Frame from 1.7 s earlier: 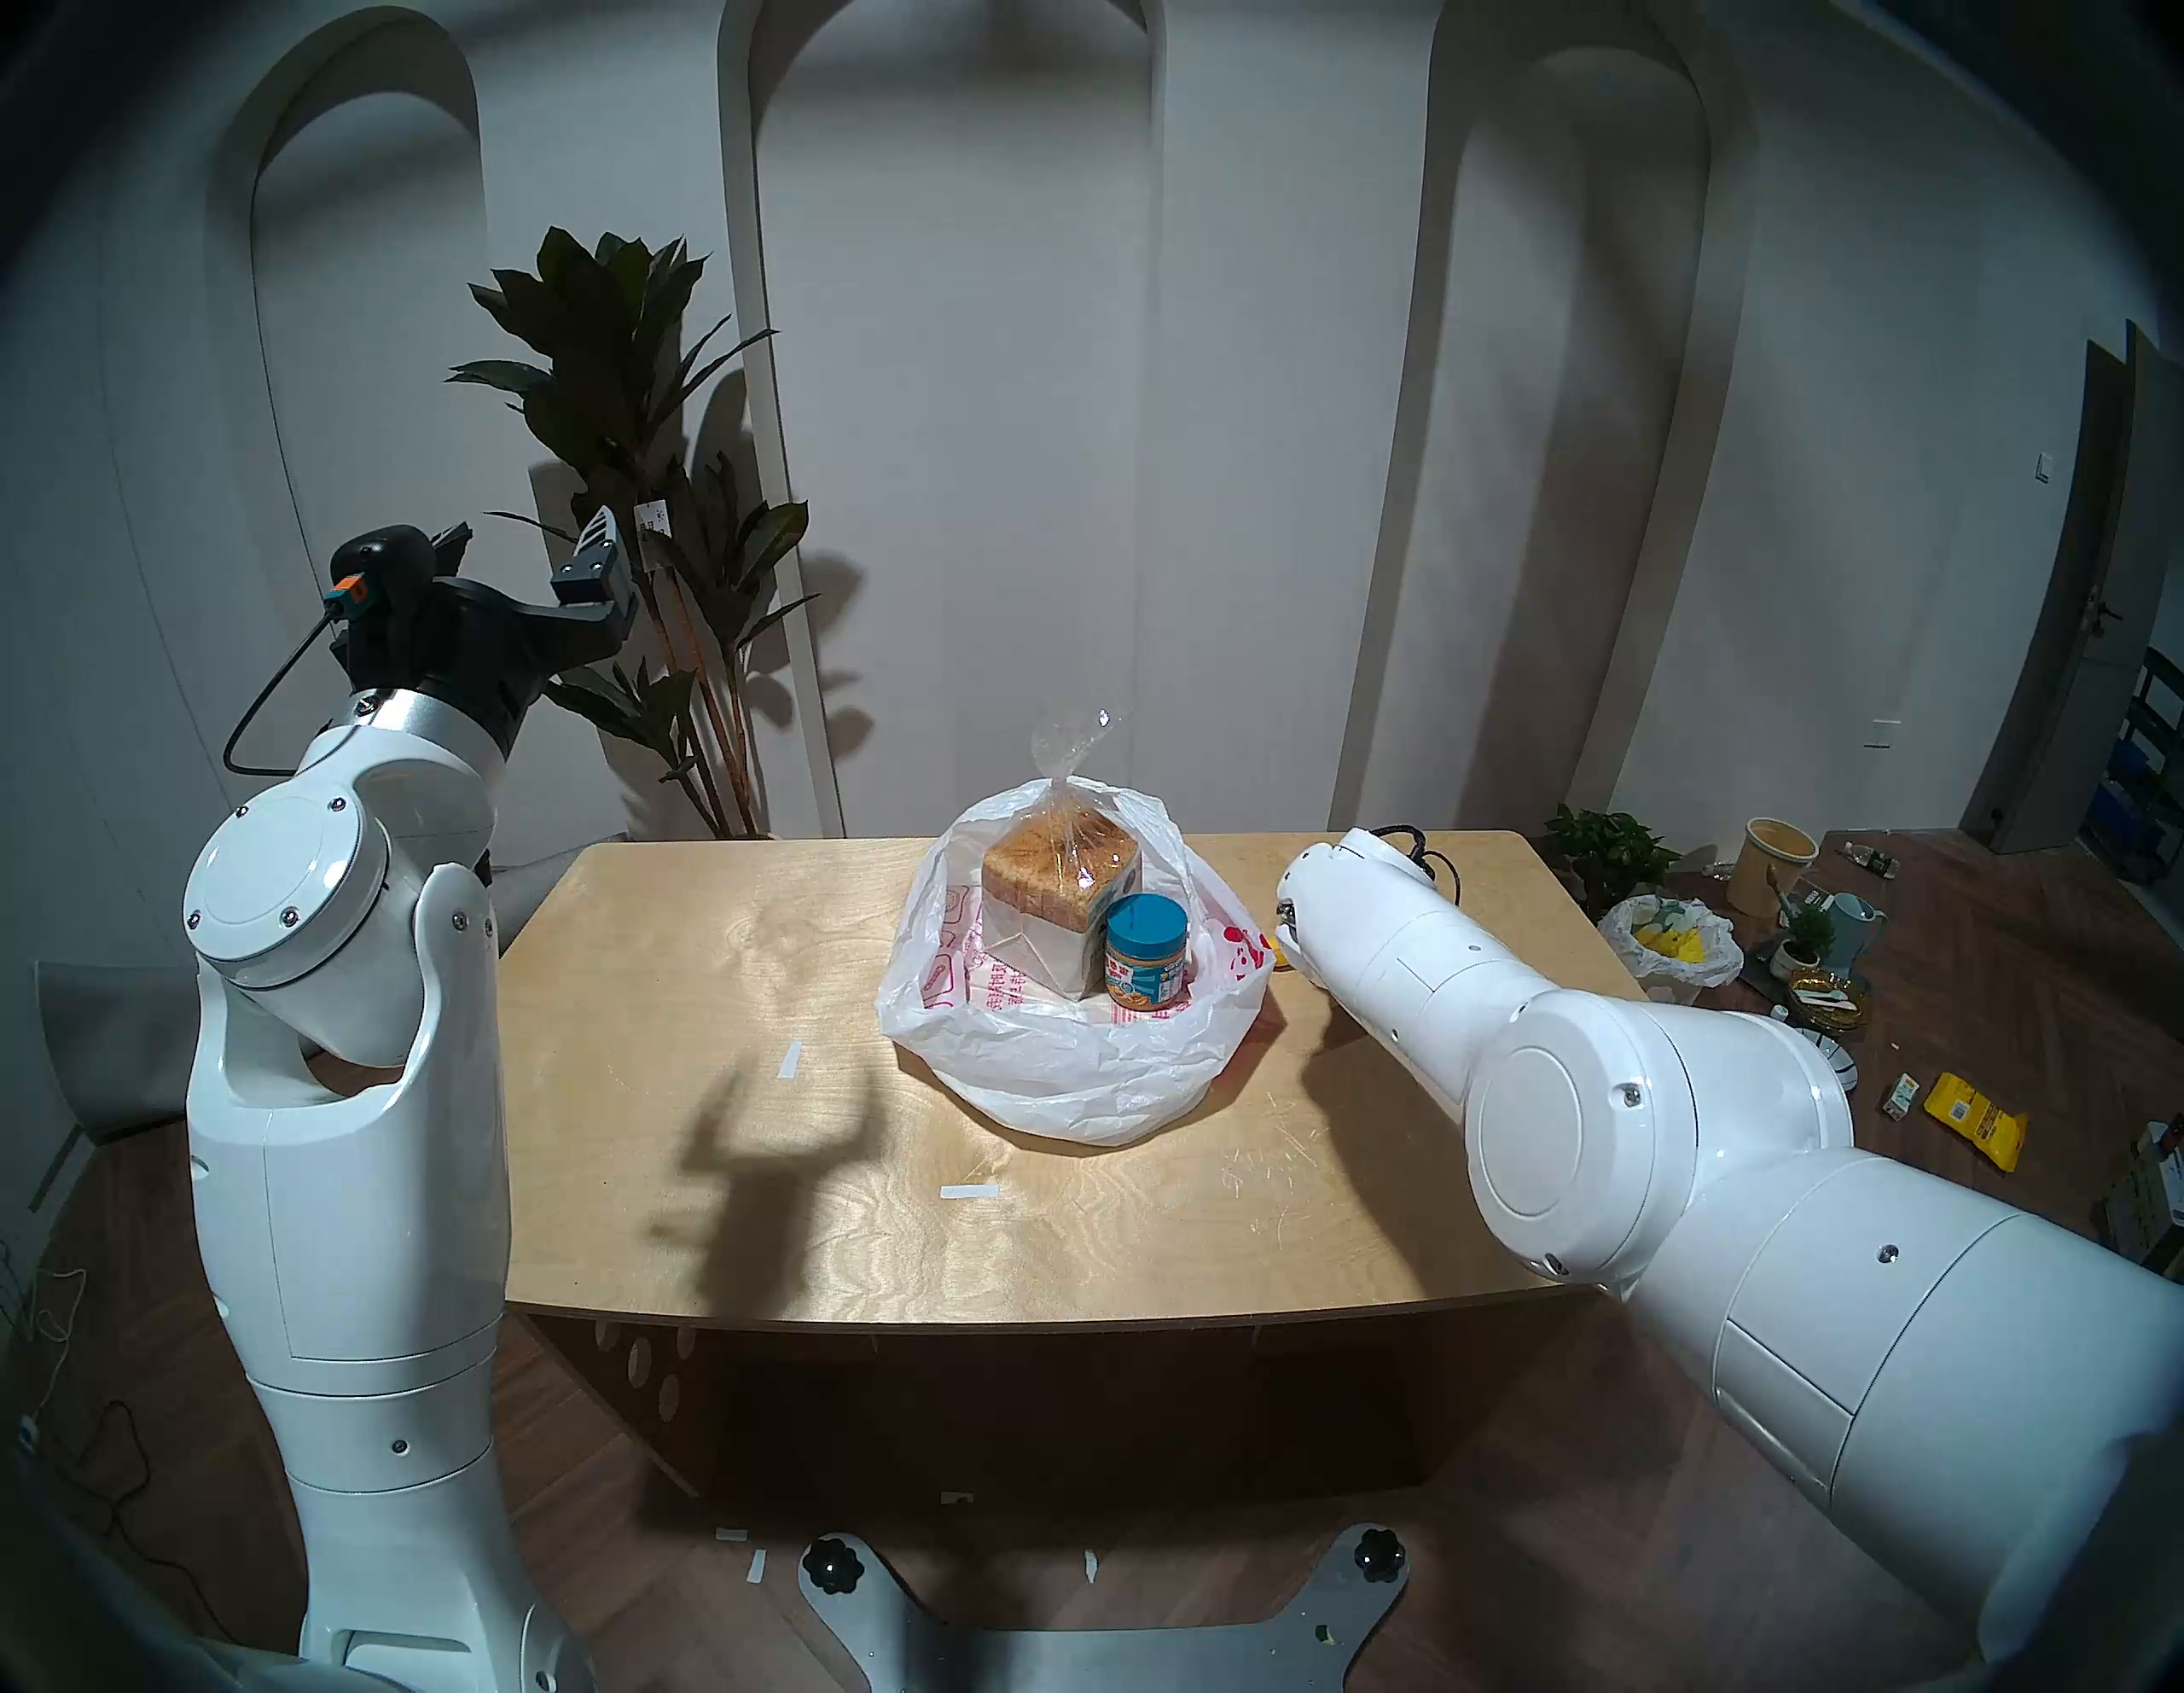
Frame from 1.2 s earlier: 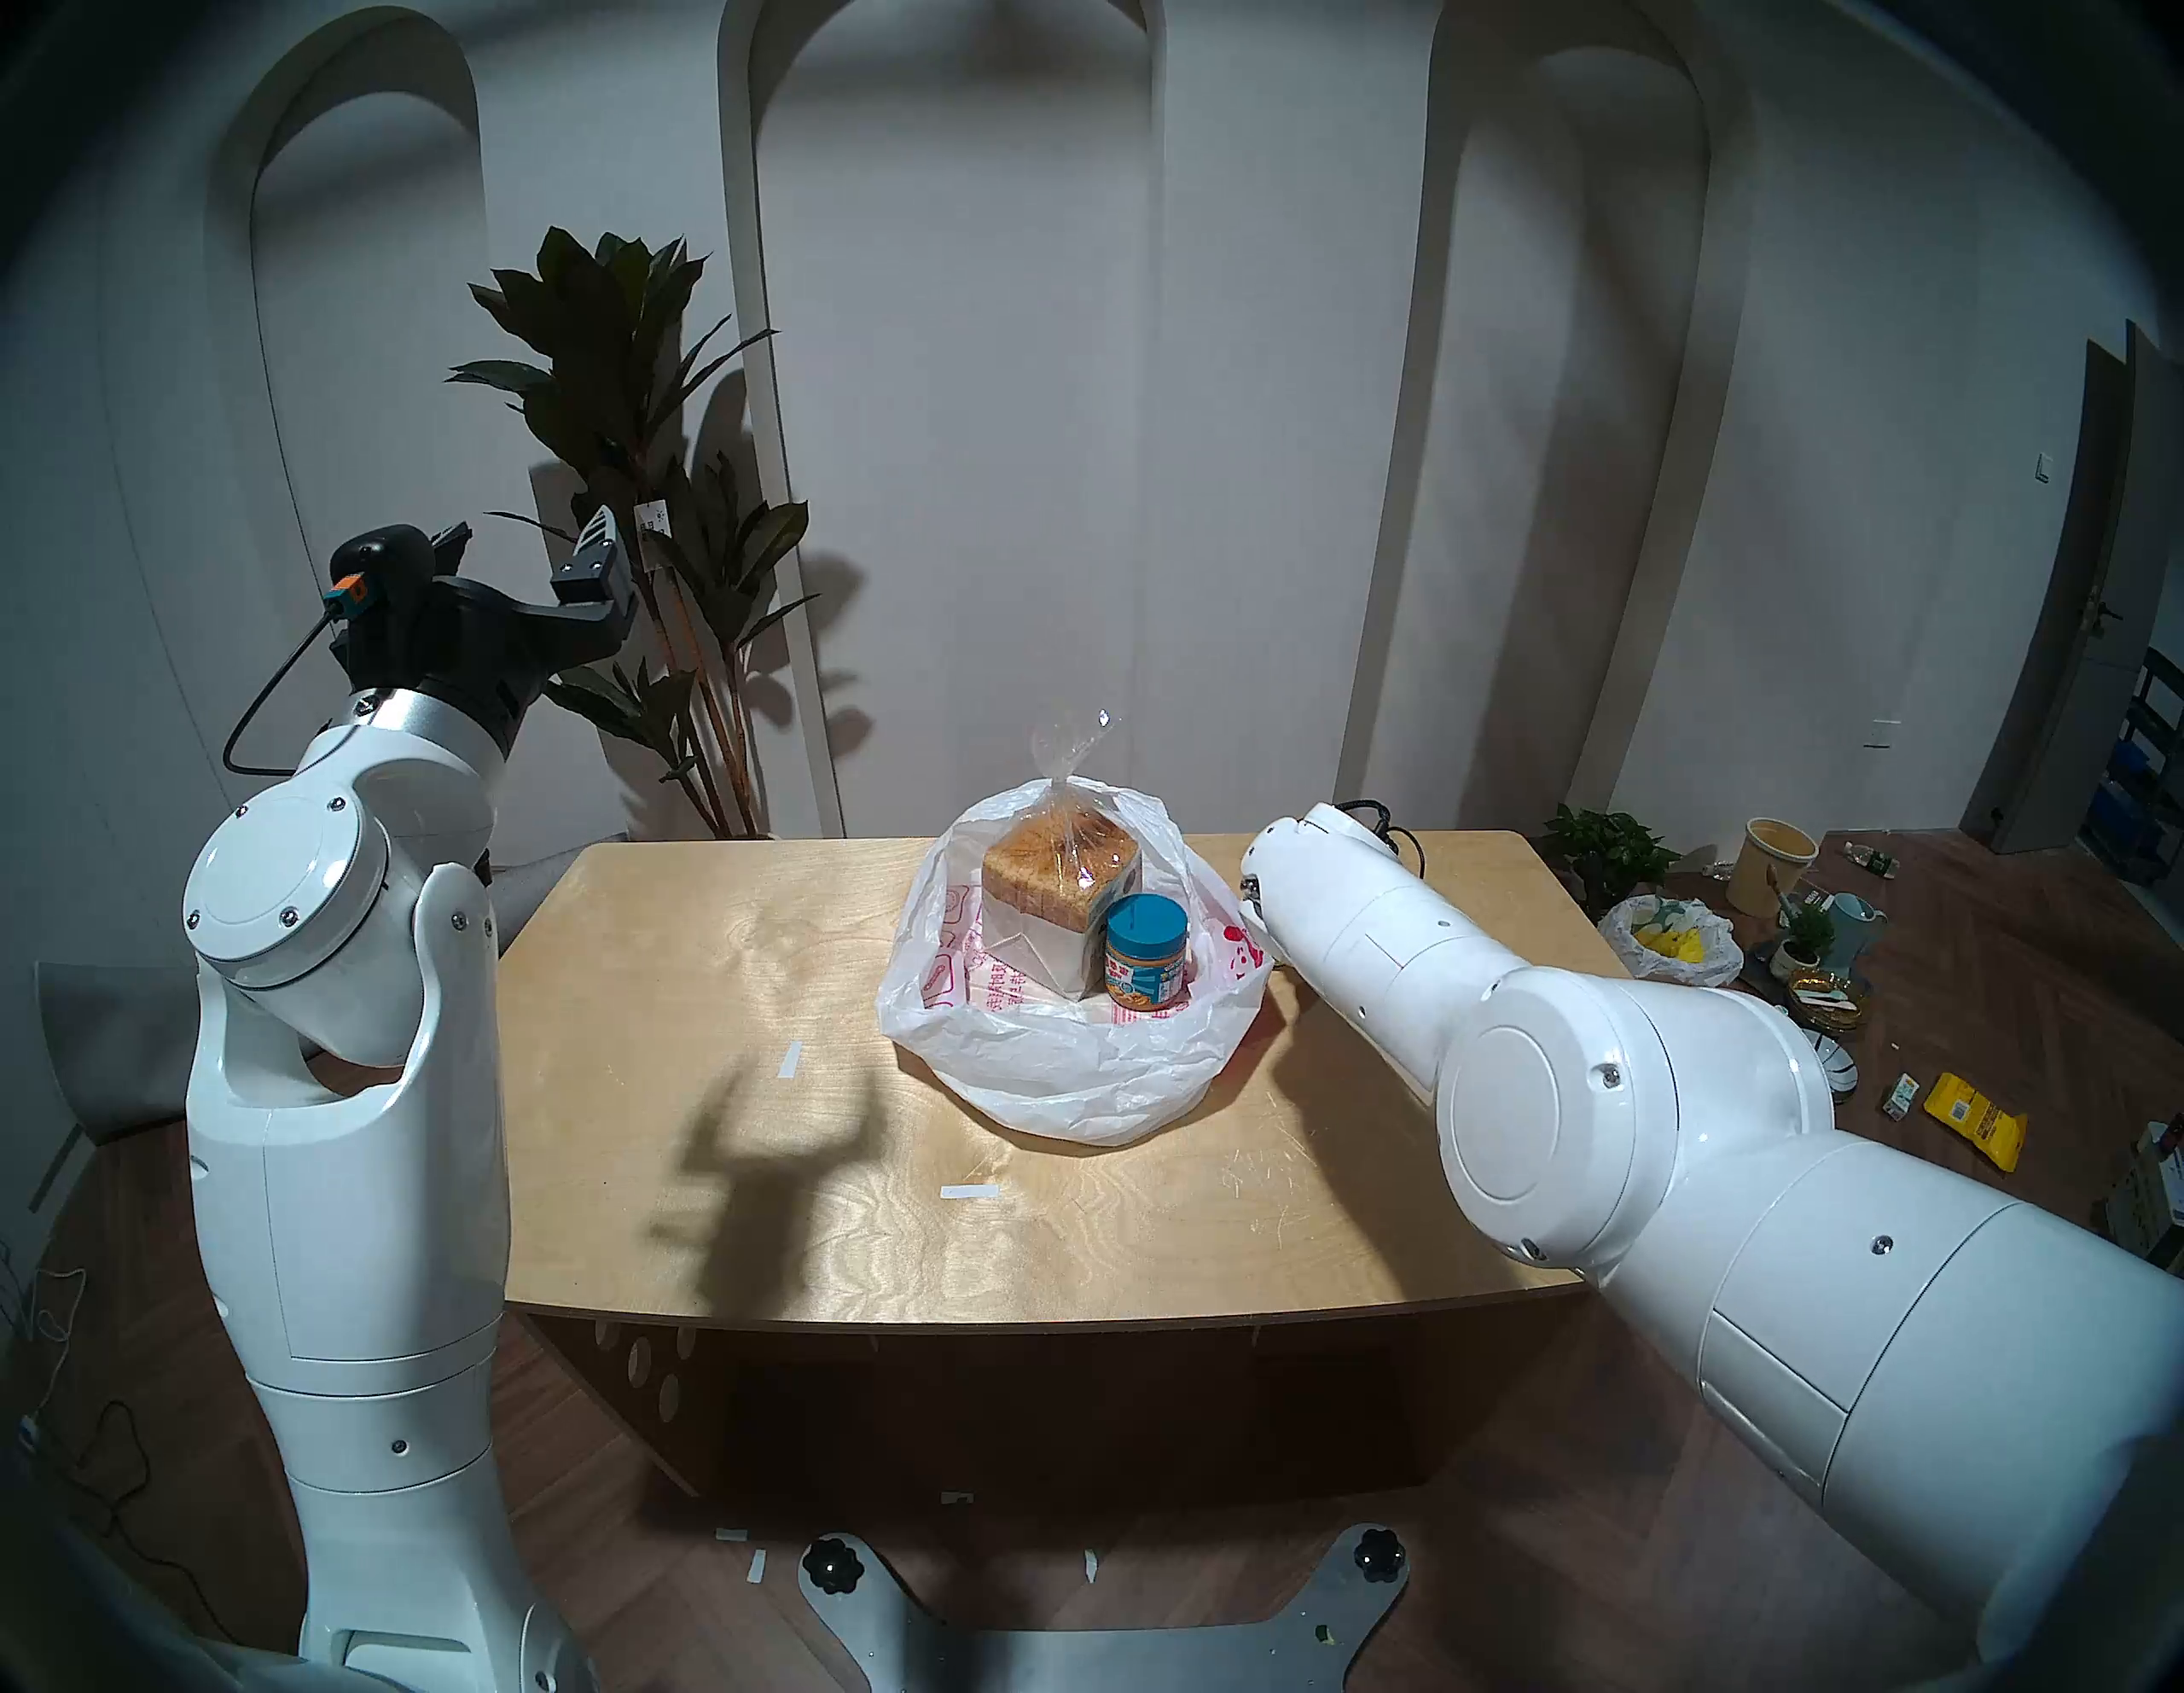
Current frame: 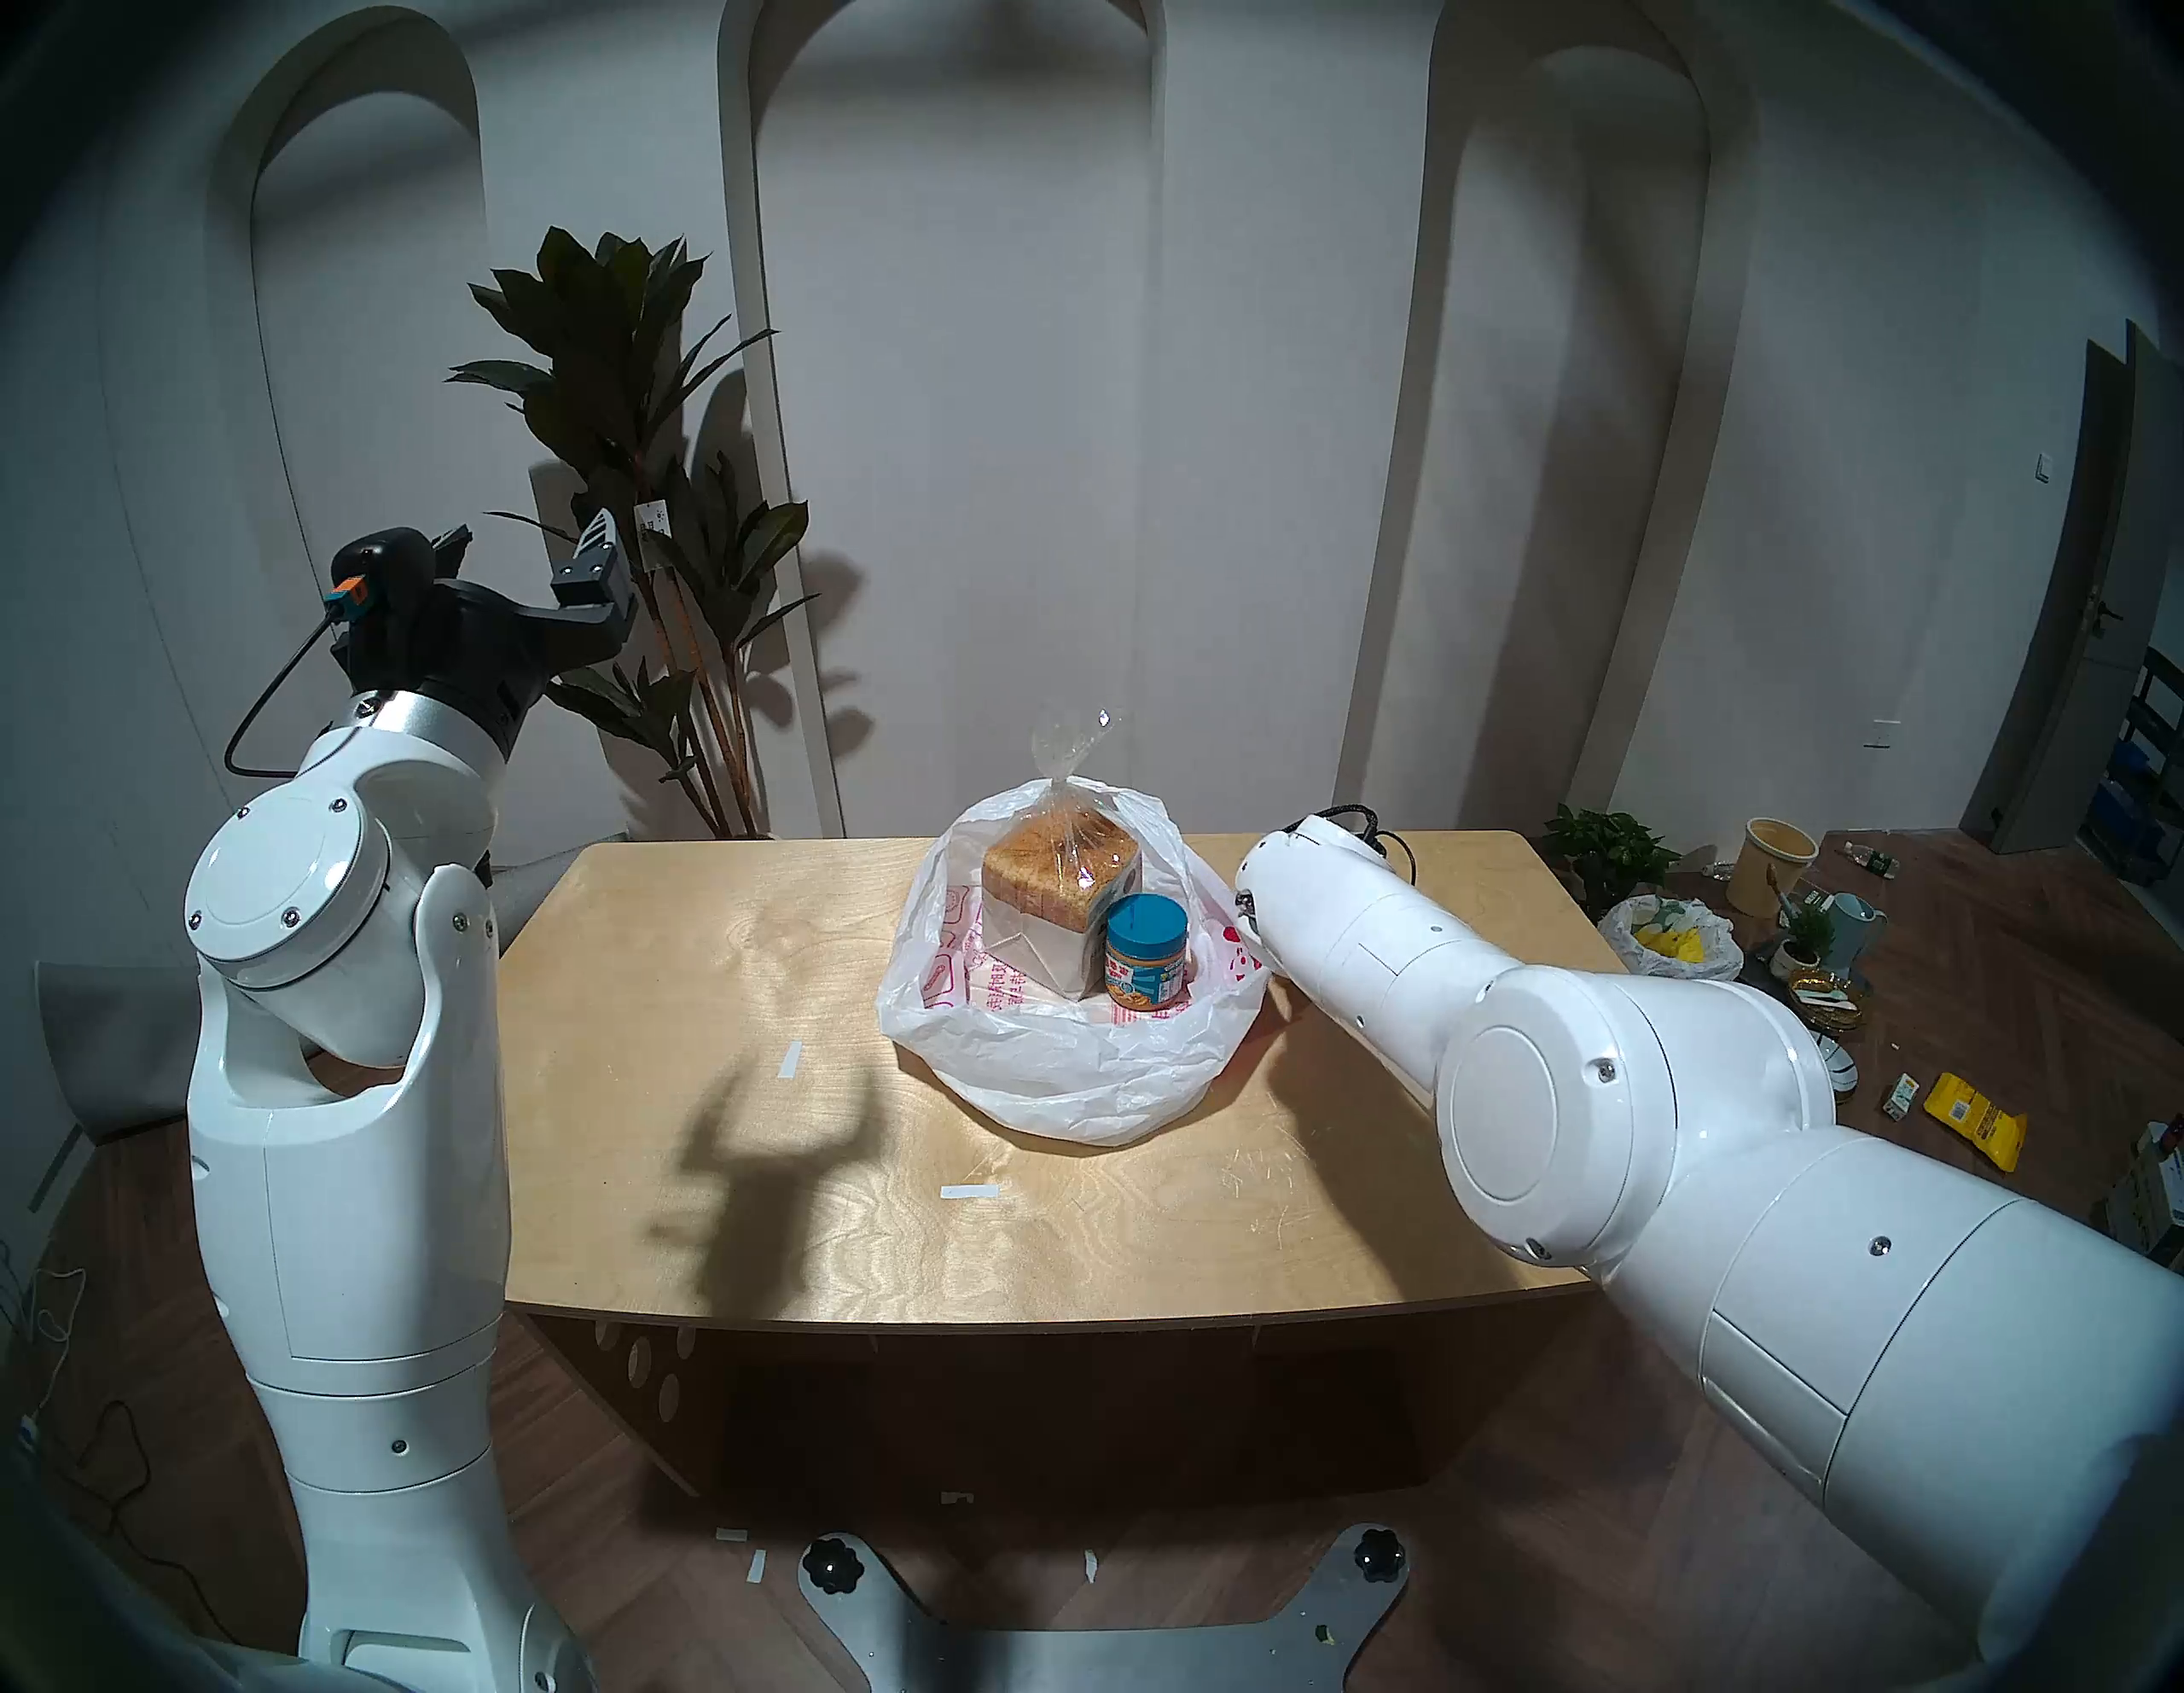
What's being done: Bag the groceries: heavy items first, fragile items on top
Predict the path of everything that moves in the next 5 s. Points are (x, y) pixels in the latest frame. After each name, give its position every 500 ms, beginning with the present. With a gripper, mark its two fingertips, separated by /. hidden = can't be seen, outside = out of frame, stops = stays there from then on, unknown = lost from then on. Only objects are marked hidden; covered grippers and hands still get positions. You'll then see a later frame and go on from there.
robot's right gripper: (1339, 949)/(1274, 902) (1352, 956)/(1287, 911) (1333, 958)/(1267, 914) (1328, 973)/(1261, 932) (1339, 971)/(1272, 930) (1312, 942)/(1295, 932) (1311, 940)/(1296, 932) (1310, 940)/(1296, 931) (1310, 937)/(1297, 929) (1331, 911)/(1320, 905) (1300, 797)/(1290, 791)

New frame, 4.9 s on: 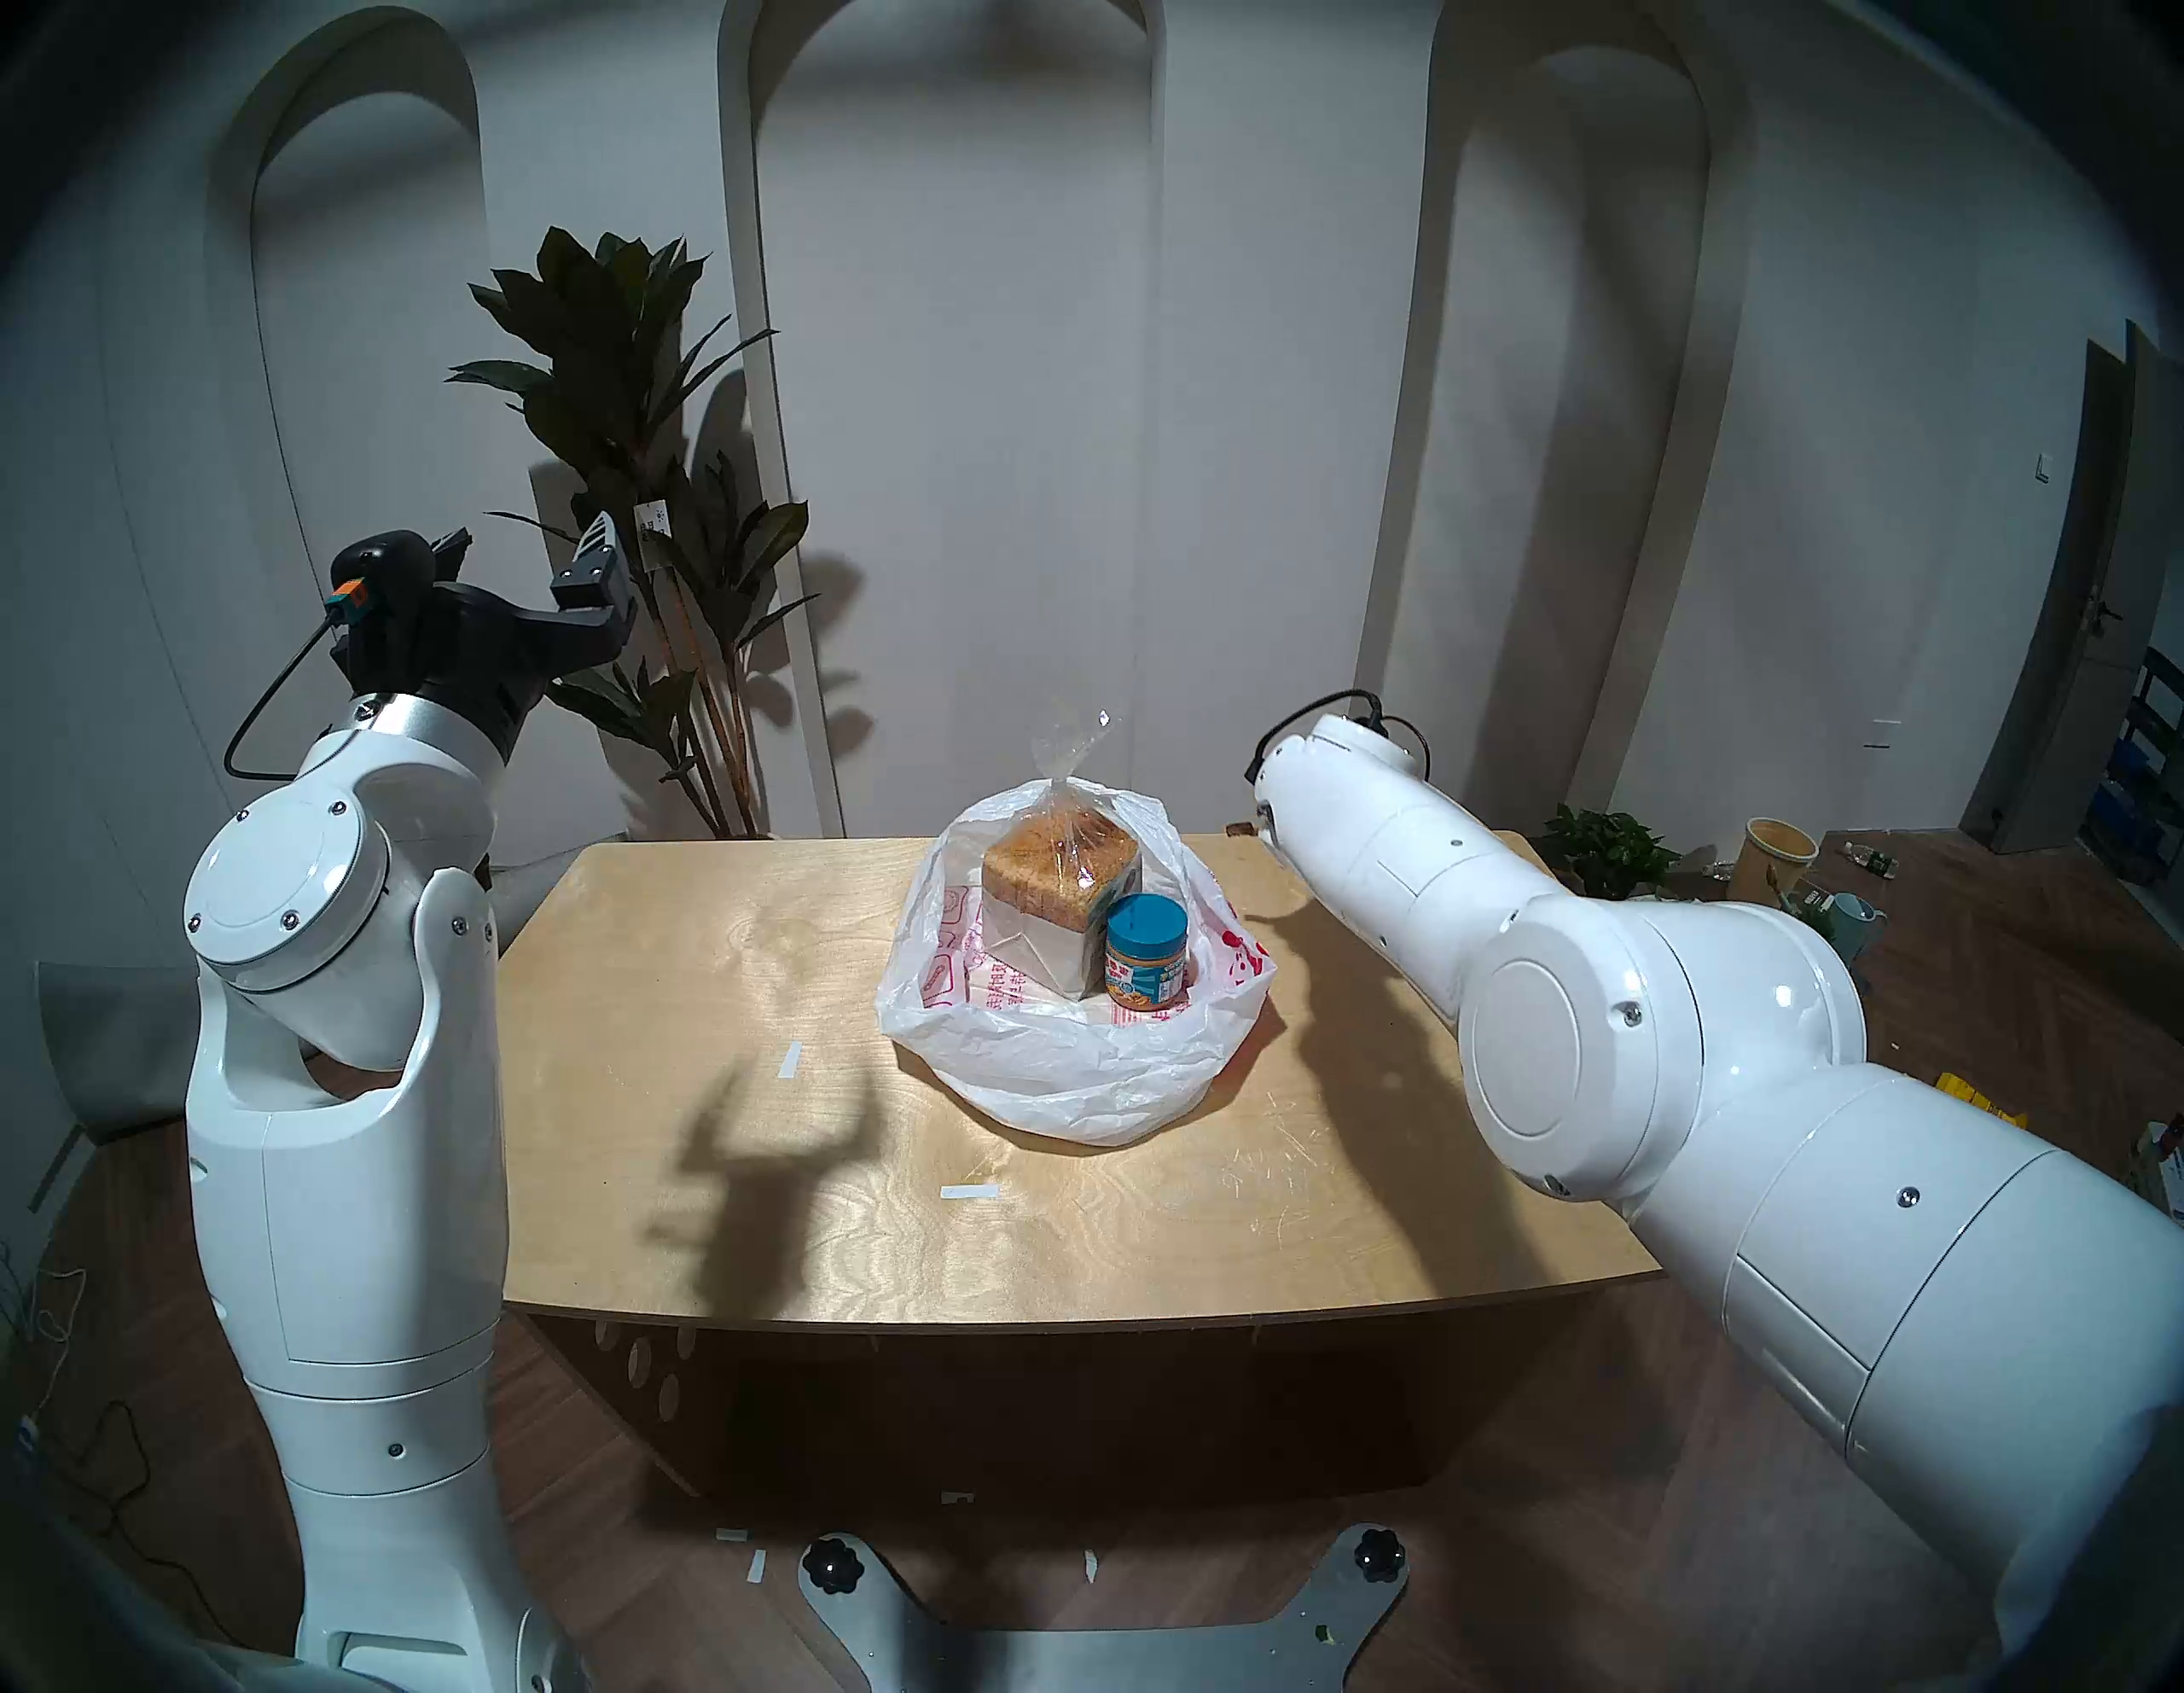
yellow banana: (1300, 799) (1286, 783) (1271, 767) (1263, 744) (1246, 666) (1167, 608) (1171, 611) (1174, 614) (1222, 591) (1174, 621) (1137, 664)
robot's right gripper: (1315, 823)/(1305, 817) (1250, 796)/(1239, 790) (1266, 812)/(1255, 807) (1267, 749)/(1256, 745) (1256, 669)/(1245, 664) (1179, 607)/(1168, 602) (1134, 587)/(1123, 583) (1176, 608)/(1166, 604) (1230, 593)/(1221, 588) (1182, 626)/(1174, 621) (1135, 671)/(1127, 665)

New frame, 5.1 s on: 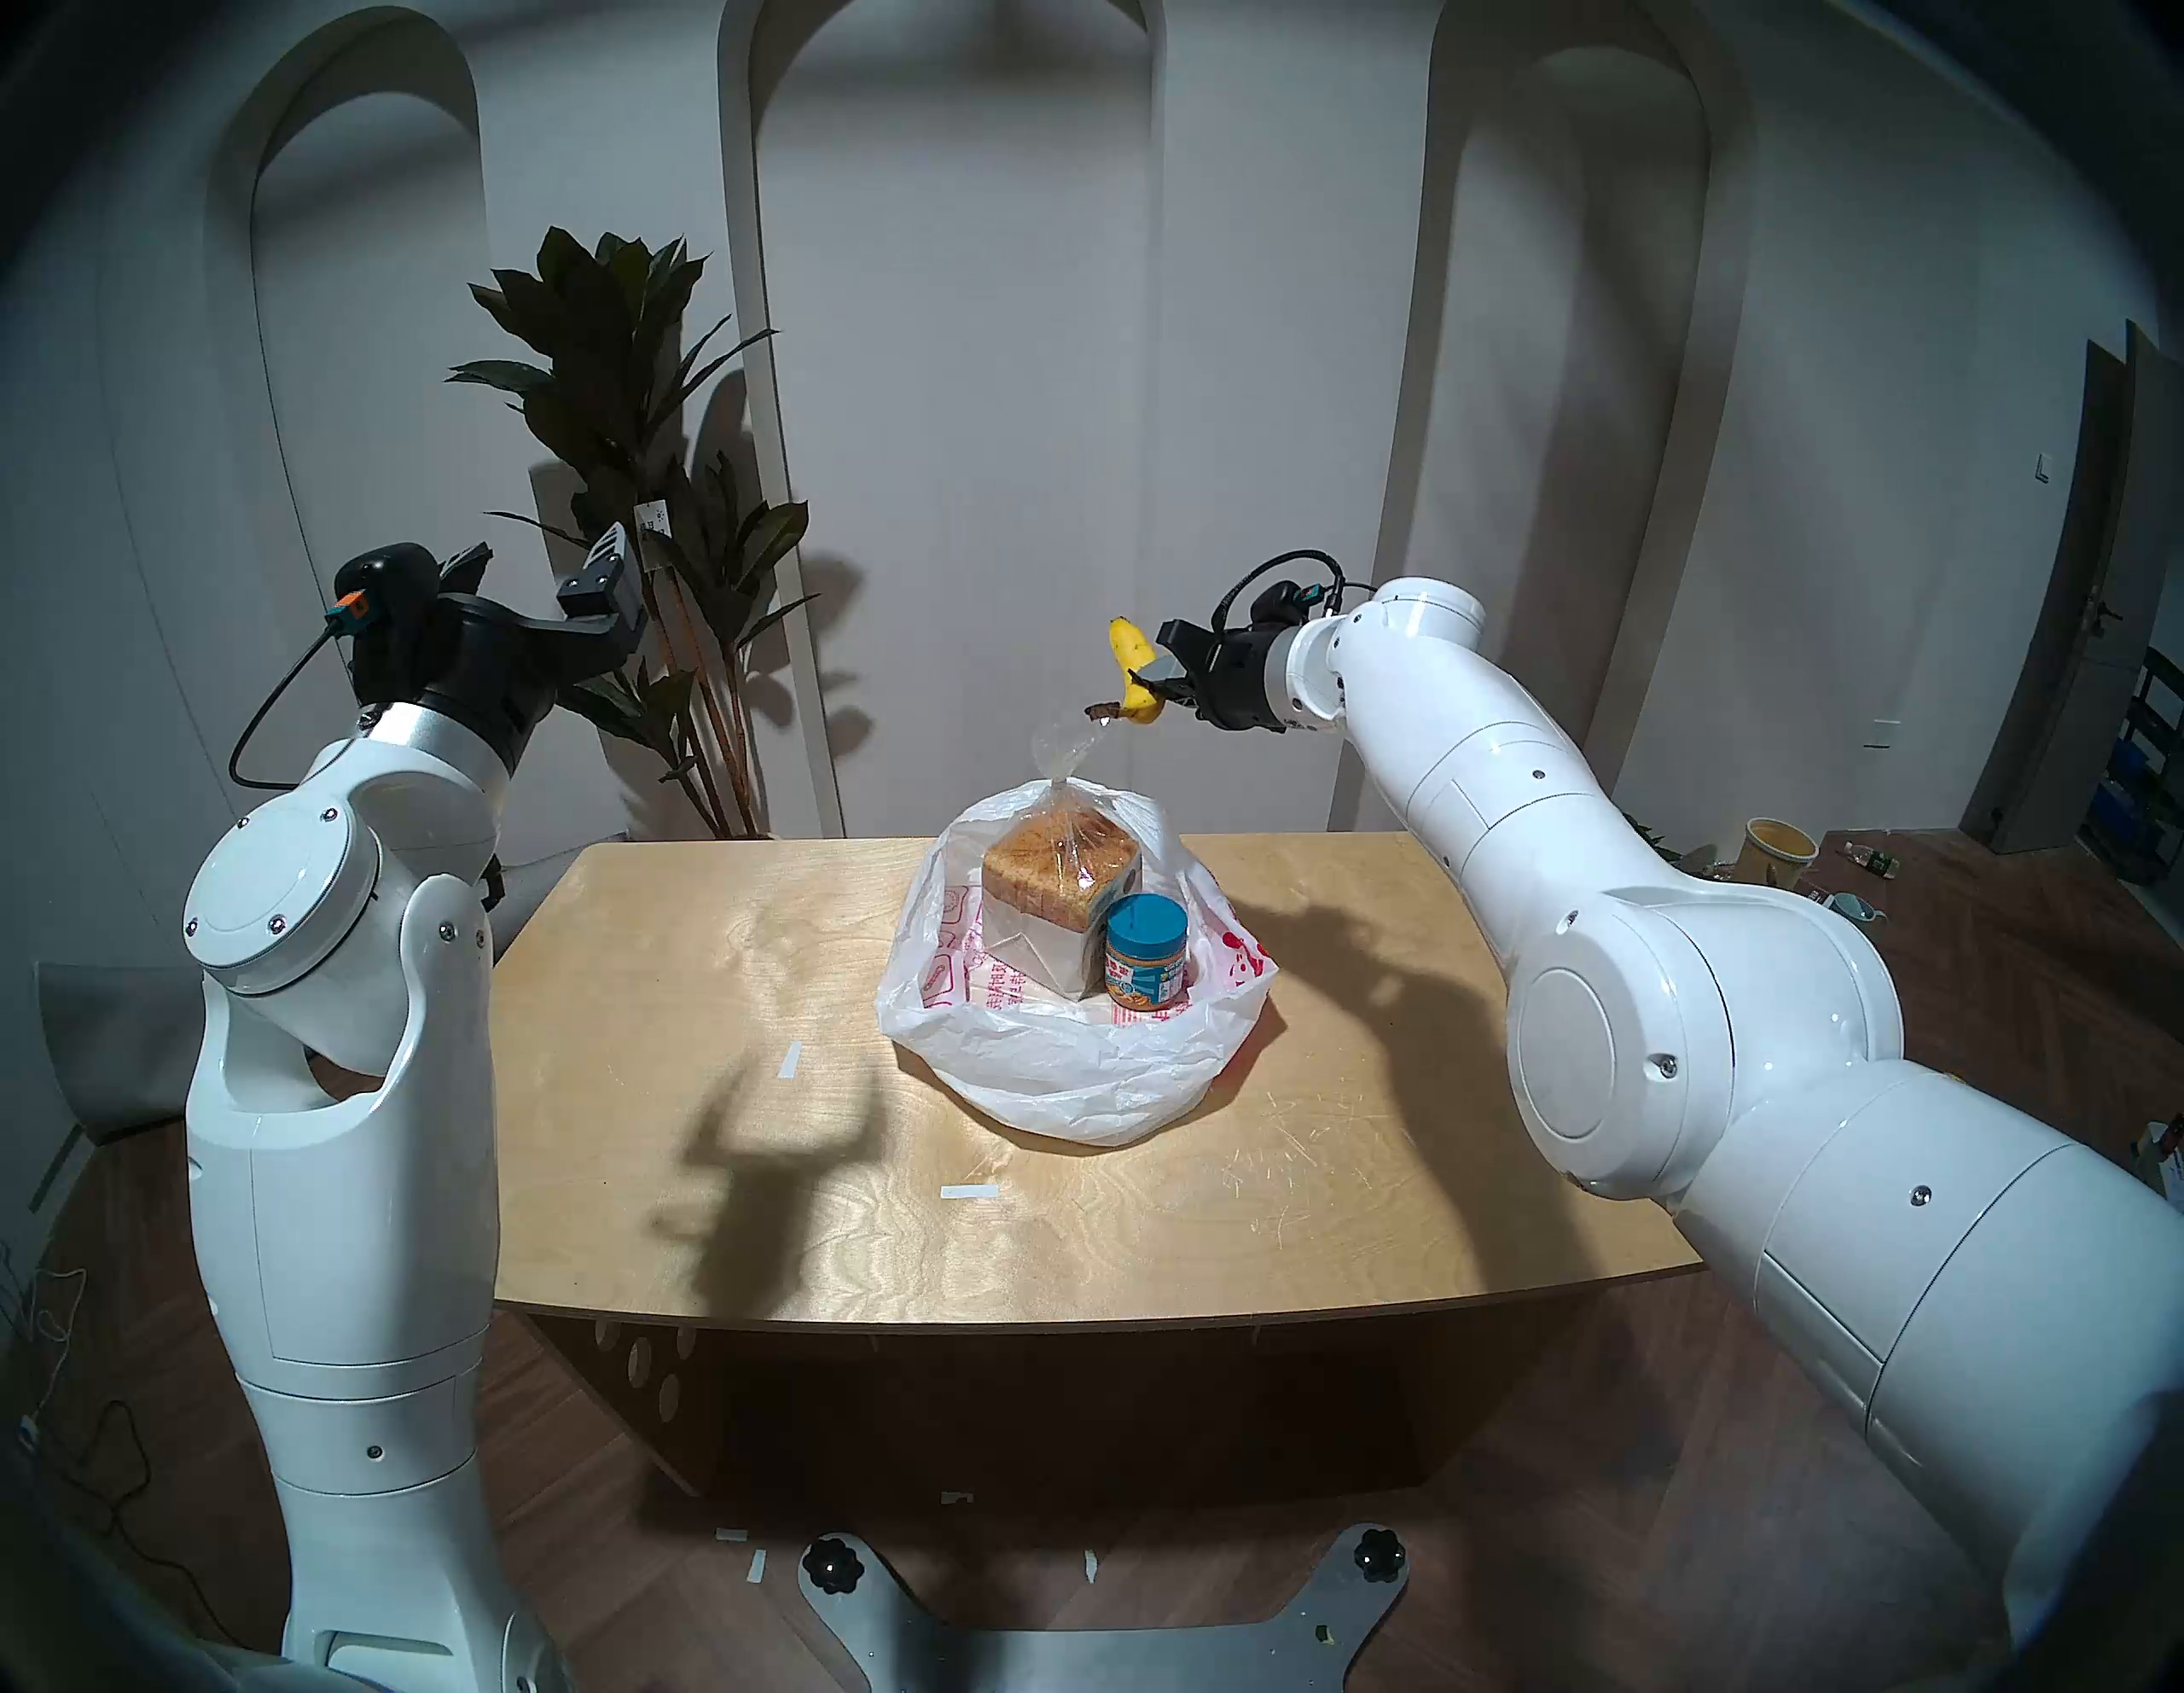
yellow banana: (1130, 672) (1147, 663) (1151, 665) (1108, 714) (1064, 763) (1051, 815) (1085, 871) (1080, 894) (1056, 884) (1044, 853) (1083, 830)
robot's right gripper: (1136, 682)/(1128, 677) (1168, 702)/(1161, 696) (1164, 661)/(1158, 655) (1164, 634)/(1158, 628) (1095, 738)/(1090, 732) (1052, 857)/(1047, 854) (1118, 907)/(1112, 906) (1085, 884)/(1079, 887) (1069, 900)/(1061, 904) (1050, 854)/(1041, 855) (1077, 821)/(1069, 821)

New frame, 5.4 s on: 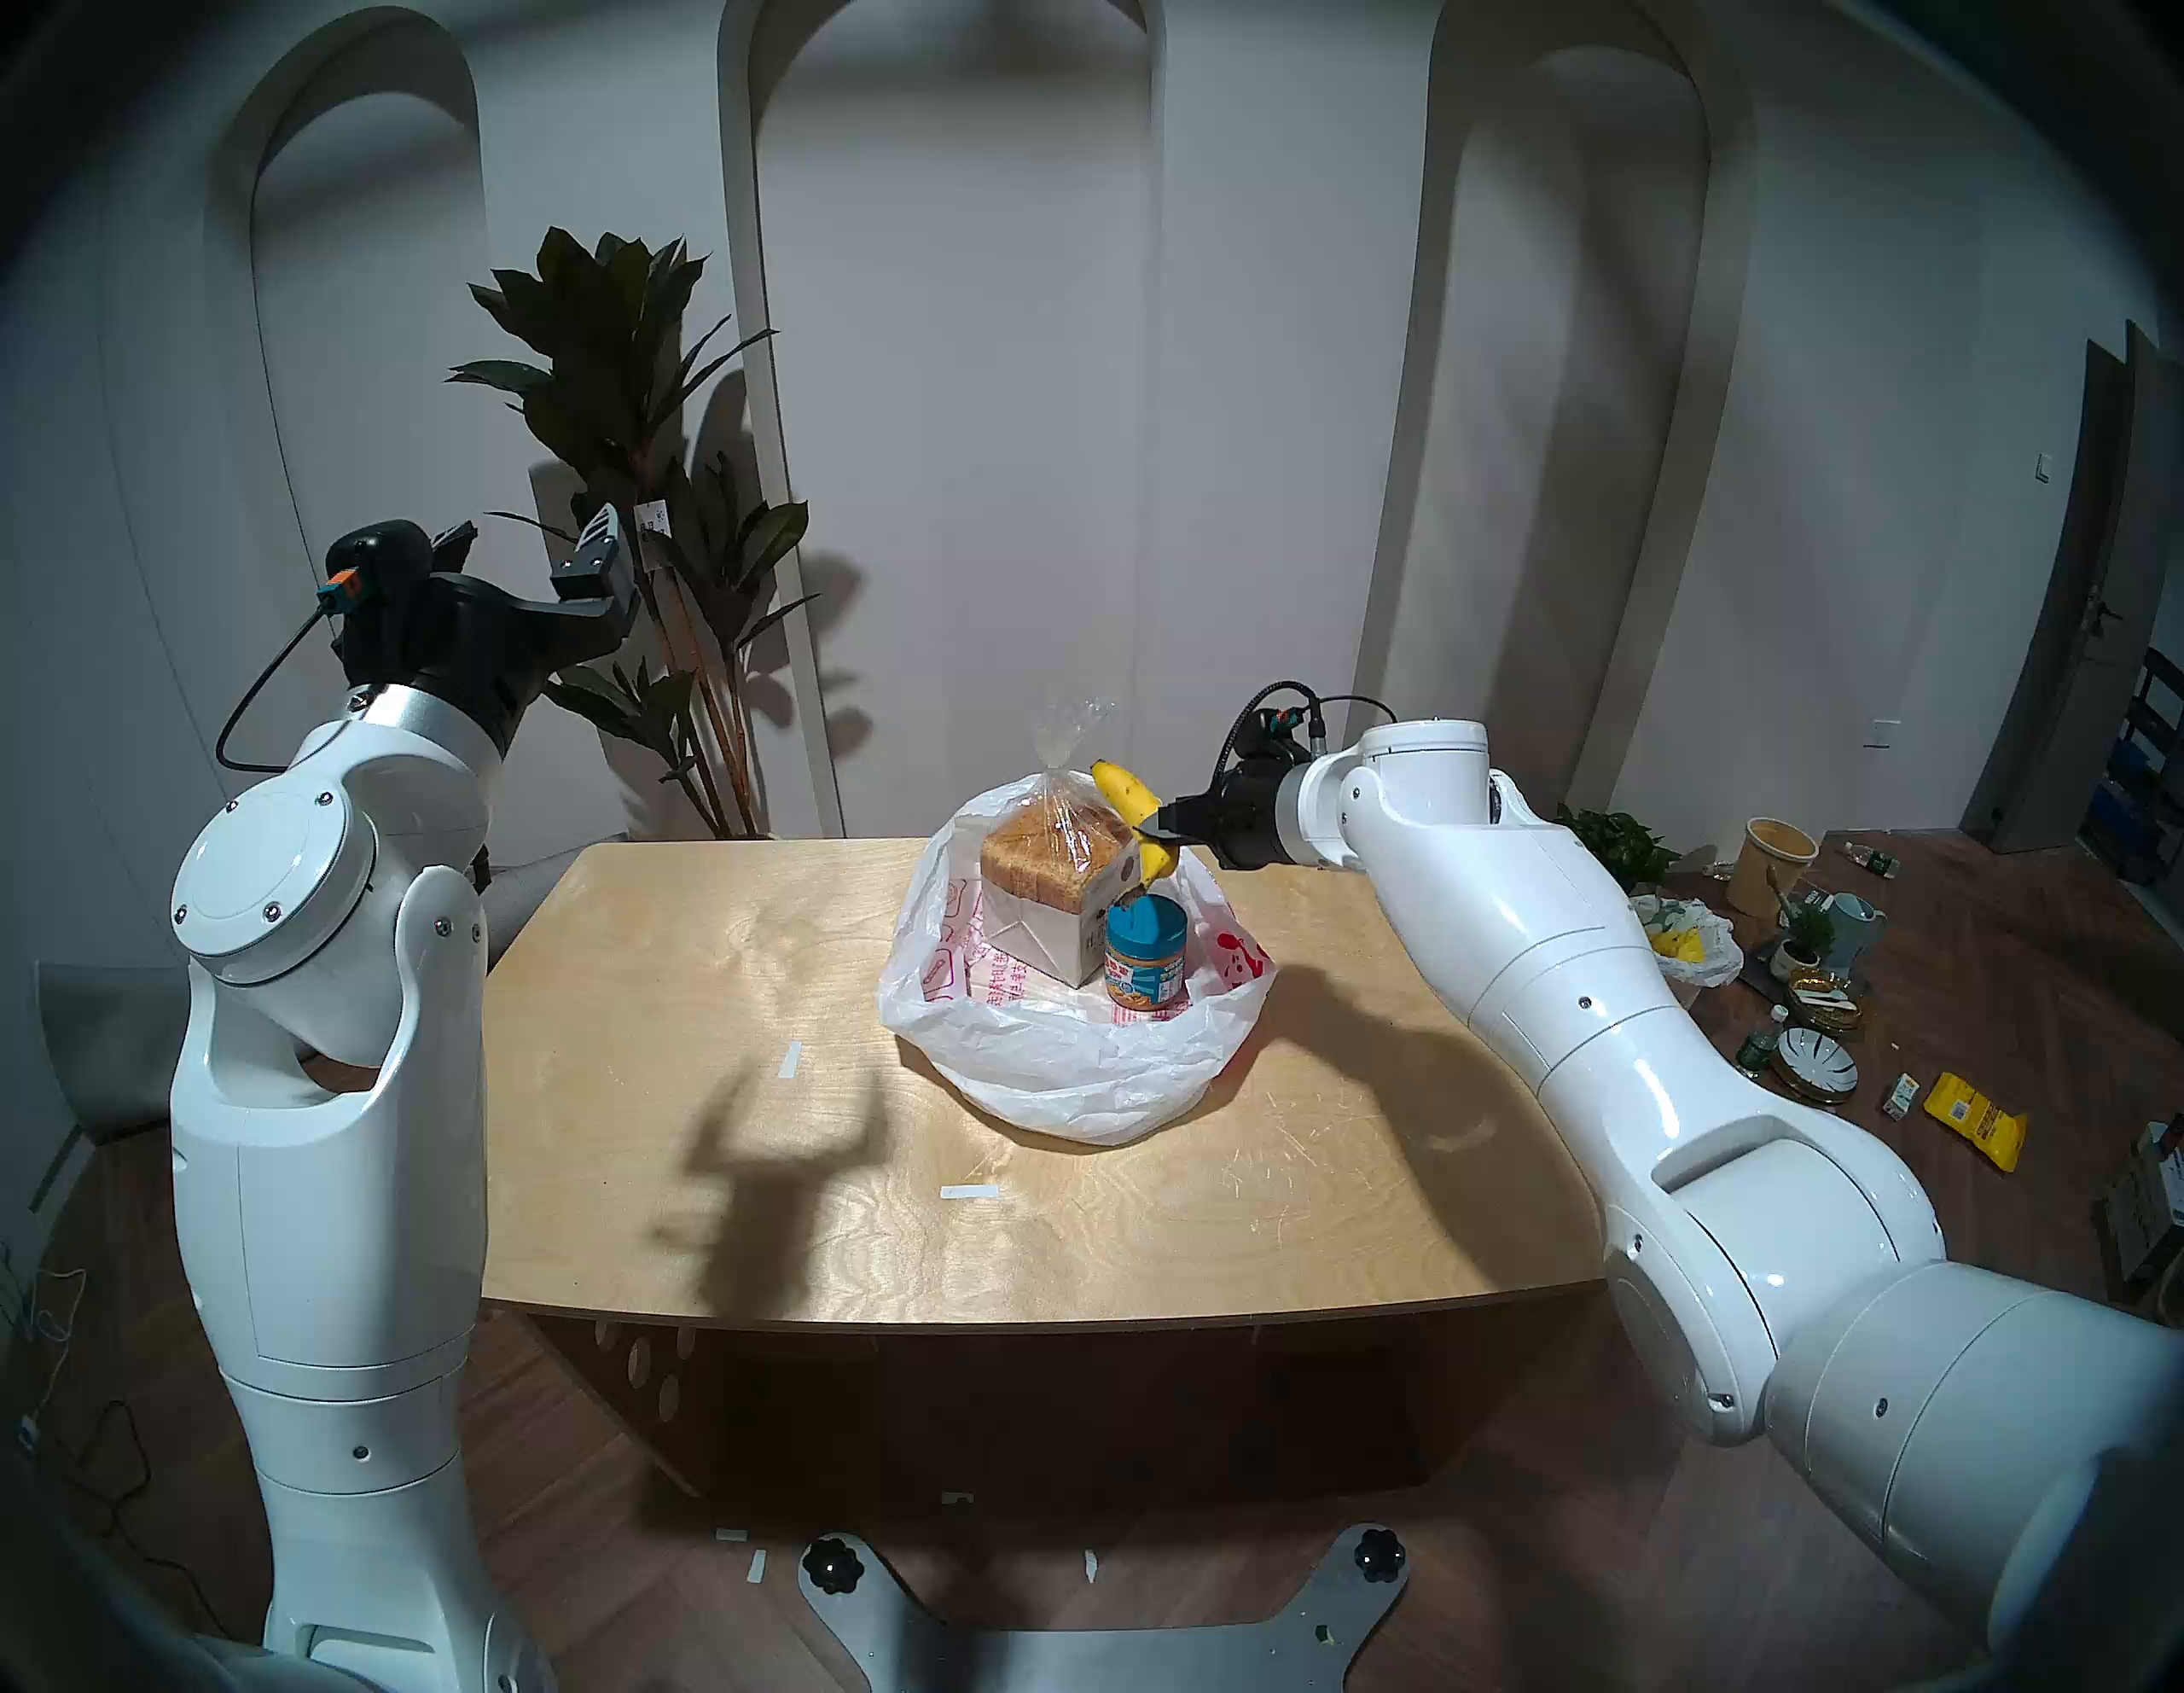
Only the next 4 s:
yellow banana: (1140, 823) (1027, 829) (1085, 884) (1041, 904) (1018, 901) (998, 923) (975, 994) stops
robot's right gripper: (1140, 834)/(1132, 834) (1040, 837)/(1032, 837) (1096, 893)/(1088, 894) (1047, 923)/(1038, 924) (1023, 903)/(1013, 903) (1042, 871)/(972, 877) (1045, 808)/(975, 814) (1123, 549)/(1052, 531) (1393, 427)/(1323, 389)

